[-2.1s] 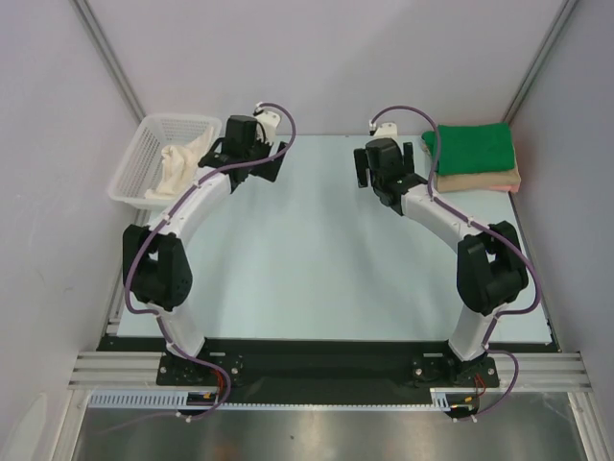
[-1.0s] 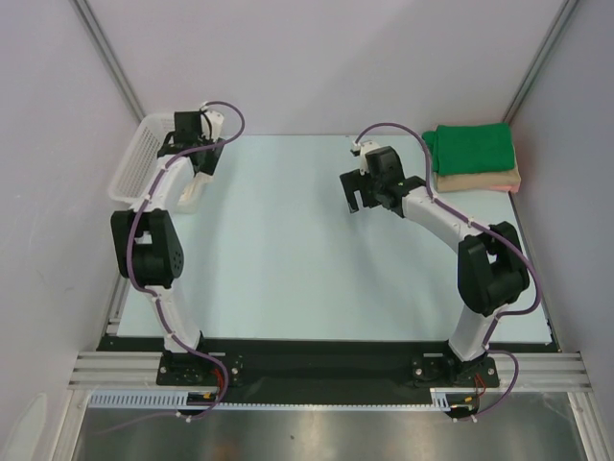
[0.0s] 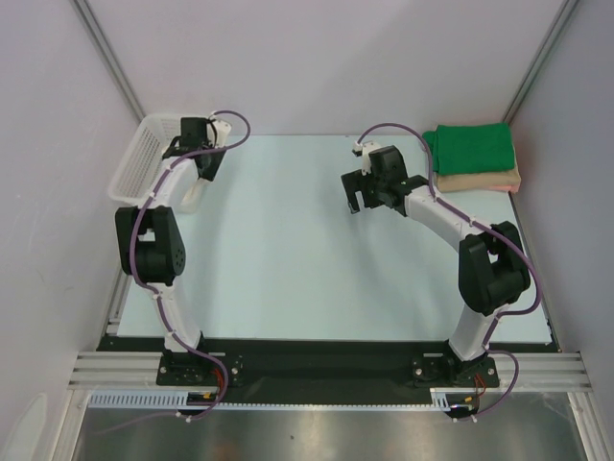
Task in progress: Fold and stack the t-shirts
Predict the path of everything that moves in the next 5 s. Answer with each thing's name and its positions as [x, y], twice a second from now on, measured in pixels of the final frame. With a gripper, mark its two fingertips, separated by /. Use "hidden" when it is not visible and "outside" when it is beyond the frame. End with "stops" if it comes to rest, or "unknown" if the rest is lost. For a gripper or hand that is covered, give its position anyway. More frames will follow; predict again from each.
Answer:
cream t-shirt: [179, 170] [181, 170] [185, 169] [195, 164] [204, 152] [266, 187] [343, 235] [347, 245] stops
robot's left gripper: [199, 168]/[210, 173] [204, 175]/[208, 177] [209, 174]/[209, 174] [211, 151]/[211, 151] [228, 113]/[228, 113] outside [283, 73]/[310, 97] [255, 180]/[271, 195] [247, 171]/[264, 182] [220, 156]/[241, 166] [246, 129]/[269, 142]
robot's right gripper: [351, 204]/[378, 194] [351, 205]/[378, 195] [351, 206]/[378, 196] [352, 202]/[379, 192] [352, 201]/[379, 192] [362, 204]/[391, 195] [375, 204]/[404, 197] [373, 206]/[402, 199] [369, 208]/[397, 200] [363, 210]/[390, 201] [362, 213]/[387, 200]

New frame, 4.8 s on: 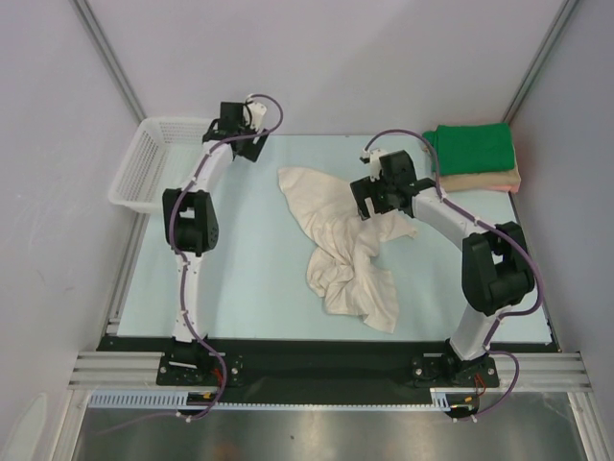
cream t-shirt: [347, 245] [347, 245] [347, 240] [343, 214] [351, 222] [351, 222] [351, 222] [351, 222] [350, 219] [325, 204] [333, 201]
robot's left gripper: [234, 141]/[256, 153] [258, 136]/[282, 148] [246, 169]/[269, 181] [241, 186]/[264, 202] [222, 202]/[247, 214] [215, 215]/[240, 226] [208, 215]/[233, 224] [209, 214]/[234, 224] [209, 214]/[234, 223] [206, 211]/[232, 221] [209, 202]/[234, 212]
robot's right gripper: [361, 212]/[388, 200] [361, 234]/[382, 221] [363, 217]/[363, 217] [371, 146]/[371, 146] [392, 163]/[411, 145] [332, 290]/[335, 272] [315, 287]/[318, 272] [318, 282]/[321, 270] [323, 267]/[323, 267] [287, 168]/[287, 168] [406, 98]/[406, 98]

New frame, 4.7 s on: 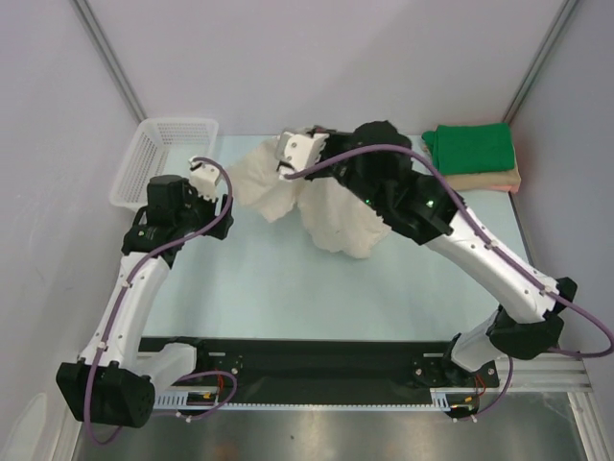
cream t-shirt: [315, 193] [349, 207] [370, 216] [370, 216] [370, 216] [370, 216] [370, 216] [372, 213] [393, 228] [412, 245] [412, 247]
robot's left gripper: [206, 209]/[232, 220] [233, 193]/[256, 205] [272, 183]/[286, 189] [274, 181]/[287, 186] [278, 180]/[288, 183] [281, 186]/[291, 189] [284, 185]/[284, 185] [293, 161]/[293, 161] [235, 130]/[235, 130] [284, 181]/[297, 188] [317, 196]/[330, 204]
robot's right gripper: [315, 126]/[315, 126] [445, 139]/[445, 139] [441, 152]/[441, 152] [439, 152]/[439, 152] [431, 153]/[431, 153] [428, 150]/[428, 150] [428, 152]/[428, 152] [448, 148]/[448, 148] [504, 156]/[504, 156] [471, 176]/[471, 176] [468, 185]/[468, 185]

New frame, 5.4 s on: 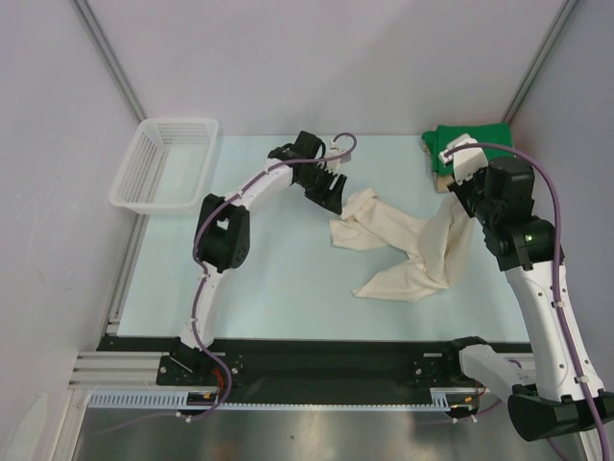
cream t-shirt: [413, 247] [413, 247] [413, 247] [413, 246] [390, 236] [353, 224] [351, 234] [350, 240] stops
robot's left gripper: [329, 206]/[341, 213] [341, 211]/[349, 215] [342, 211]/[348, 215] [342, 216]/[342, 216] [321, 164]/[321, 164] [262, 151]/[262, 151] [277, 185]/[277, 185] [280, 180]/[280, 180] [279, 182]/[279, 182] [275, 187]/[275, 187] [271, 190]/[271, 190]
robot's right gripper: [472, 185]/[472, 185] [478, 185]/[478, 185] [477, 188]/[477, 188] [475, 188]/[475, 188] [471, 175]/[471, 175] [475, 160]/[475, 160] [471, 199]/[473, 198] [424, 195]/[435, 181] [383, 213]/[387, 201] [384, 223]/[383, 210] [382, 233]/[378, 221]

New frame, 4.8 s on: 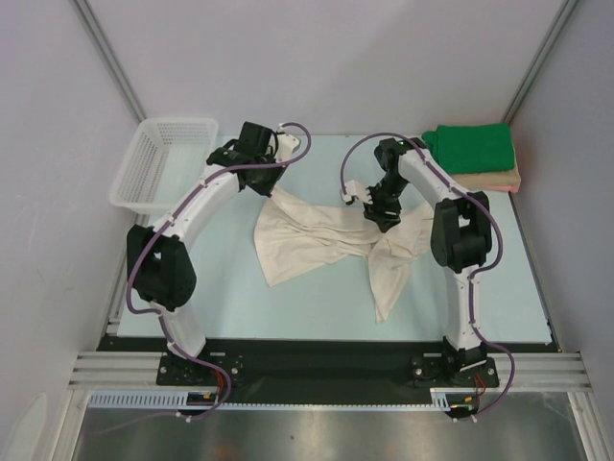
cream t-shirt: [350, 240] [350, 240] [350, 240] [350, 240] [350, 236] [360, 220] [385, 188] [389, 192] [361, 263] [344, 281] [335, 256]
robot's left gripper: [272, 189]/[272, 189] [270, 190]/[270, 190] [270, 189]/[270, 189] [271, 186]/[271, 186] [272, 184]/[272, 184] [268, 139]/[268, 139] [202, 78]/[202, 78] [116, 88]/[116, 88] [222, 135]/[222, 135] [256, 182]/[256, 182] [241, 165]/[241, 165]
robot's right gripper: [383, 232]/[379, 219] [389, 246]/[384, 234] [388, 238]/[386, 234] [389, 234]/[386, 228] [387, 225]/[387, 225] [411, 128]/[411, 128] [519, 50]/[519, 50] outside [504, 69]/[504, 69] [415, 157]/[415, 157] [403, 132]/[403, 132]

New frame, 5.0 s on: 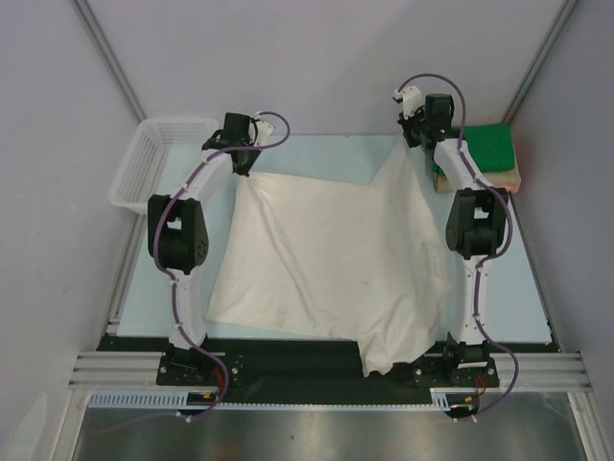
cream t-shirt: [336, 257] [331, 243] [326, 229] [326, 216] [326, 203] [328, 200] [331, 206] [336, 216] [345, 234] [354, 253] [332, 299]
robot's left gripper: [243, 169]/[243, 169] [229, 151]/[229, 151] [226, 144]/[226, 144] [225, 145]/[225, 145] [225, 134]/[225, 134] [221, 125]/[221, 125] [229, 136]/[229, 136] [228, 136]/[228, 136] [122, 118]/[122, 118] [42, 117]/[42, 117] [202, 189]/[202, 189]
robot's right gripper: [405, 135]/[405, 135] [400, 111]/[400, 111] [394, 111]/[394, 111] [398, 109]/[398, 109] [406, 93]/[406, 93] [405, 79]/[405, 79] [417, 92]/[417, 92] [447, 85]/[447, 85] [585, 80]/[585, 80] outside [458, 156]/[458, 156]

